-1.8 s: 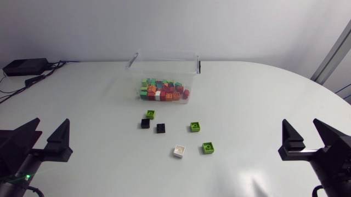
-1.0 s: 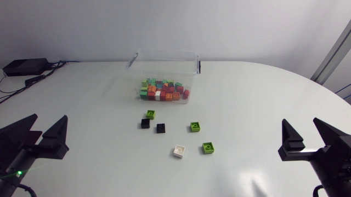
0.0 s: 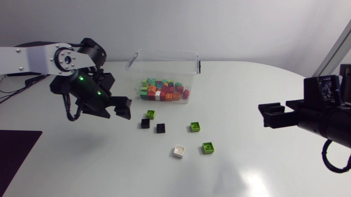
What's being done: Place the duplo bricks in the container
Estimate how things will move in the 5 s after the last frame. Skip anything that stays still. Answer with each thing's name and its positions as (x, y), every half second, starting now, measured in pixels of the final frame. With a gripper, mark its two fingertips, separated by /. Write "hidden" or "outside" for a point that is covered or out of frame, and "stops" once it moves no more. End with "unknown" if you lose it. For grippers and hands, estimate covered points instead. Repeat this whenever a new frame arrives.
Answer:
black duplo brick: (145, 124) (145, 124) (145, 124) (144, 123) (140, 108) (136, 72) (139, 63) (148, 73) (162, 80) (172, 80) (172, 80)
lime green duplo brick: (208, 148) (208, 148) (208, 148) (208, 148) (208, 148) (208, 148) (207, 132) (204, 106) (200, 74) (190, 54) hidden
robot's left gripper: (109, 120)/(131, 121) (128, 118)/(149, 120) (138, 123)/(153, 125) (142, 124)/(149, 124) (135, 107)/(142, 107) (131, 63)/(139, 63) (136, 48)/(144, 47) (143, 50)/(150, 50) (136, 50)/(155, 50) (125, 57)/(141, 71) (130, 91)/(143, 103)
robot's right gripper: (255, 110)/(284, 106) (232, 110)/(258, 111) (214, 122)/(238, 121) (205, 138)/(228, 135) (204, 146)/(225, 141) (201, 152)/(216, 148) (205, 150)/(213, 148) (203, 116)/(211, 114) (194, 72)/(203, 72) (184, 57)/(192, 57) (177, 57)/(184, 56)

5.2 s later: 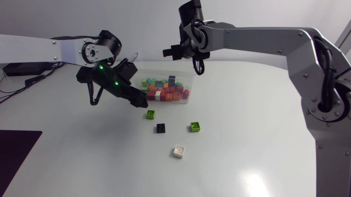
lime green duplo brick: (150, 114) (150, 114) (149, 112) (148, 109) (144, 89) (139, 65) (146, 65) (162, 82) (168, 88) stops
lime green duplo brick: (195, 127) (195, 127) (195, 127) (195, 127) (195, 127) (194, 127) (195, 106) (195, 71) (190, 59) (180, 63) (176, 94)
robot's left gripper: (133, 101)/(148, 109) (140, 112)/(157, 117) (145, 113)/(160, 117) (148, 115)/(155, 117) (140, 82)/(147, 83) (134, 61)/(142, 61) (139, 49)/(146, 49) (136, 54)/(155, 57) (130, 63)/(146, 74) (138, 91)/(145, 110) (150, 117)/(151, 137)
robot's right gripper: (177, 57)/(186, 55) (180, 48)/(202, 46) (197, 82)/(220, 78) (195, 112)/(214, 108) (189, 124)/(204, 122) (189, 131)/(200, 129) (192, 124)/(199, 122) (195, 75)/(204, 75) (181, 53)/(189, 53) (172, 57)/(179, 57) (169, 51)/(190, 47)

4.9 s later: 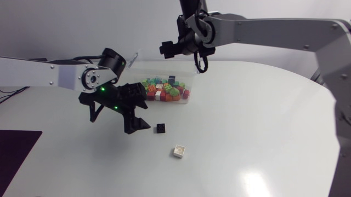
lime green duplo brick: (174, 92) (184, 99) (184, 99) (184, 99) hidden hidden hidden hidden (184, 99) stops
black duplo brick: (161, 128) (161, 128) (161, 128) (155, 125) (143, 102) (139, 87) (141, 53) (150, 42) (151, 50) (148, 77) (148, 77)
white duplo brick: (179, 151) (179, 151) (179, 151) (179, 151) (179, 151) hidden hidden (178, 107) (179, 76) (178, 54) (179, 68)
robot's left gripper: (147, 110)/(150, 131) (157, 120)/(158, 138) (161, 127)/(161, 136) (155, 125)/(155, 131) (142, 102)/(143, 109) (137, 88)/(139, 94) (140, 54)/(144, 59) (148, 43)/(153, 46) (145, 43)/(155, 46) (126, 41)/(144, 46) (103, 36)/(125, 42)
robot's right gripper: (168, 54)/(187, 51) (182, 93)/(202, 83) (180, 136)/(196, 116) (182, 155)/(193, 135) (179, 164)/(187, 144) (176, 160)/(182, 145) (181, 152)/(184, 145) (176, 116)/(180, 110) (175, 82)/(181, 78) (174, 46)/(181, 44) (169, 45)/(176, 42)

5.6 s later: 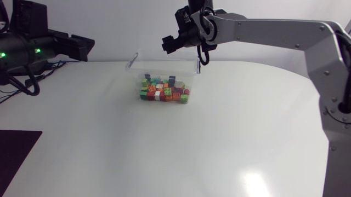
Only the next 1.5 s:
white duplo brick: (179, 85) (186, 85) stops
robot's left gripper: (69, 38)/(97, 46) (38, 43)/(71, 51) (22, 56)/(58, 64) (18, 75)/(55, 82)
robot's right gripper: (166, 47)/(185, 40) (206, 22)/(234, 13) (274, 33)/(313, 25) (307, 73)/outside

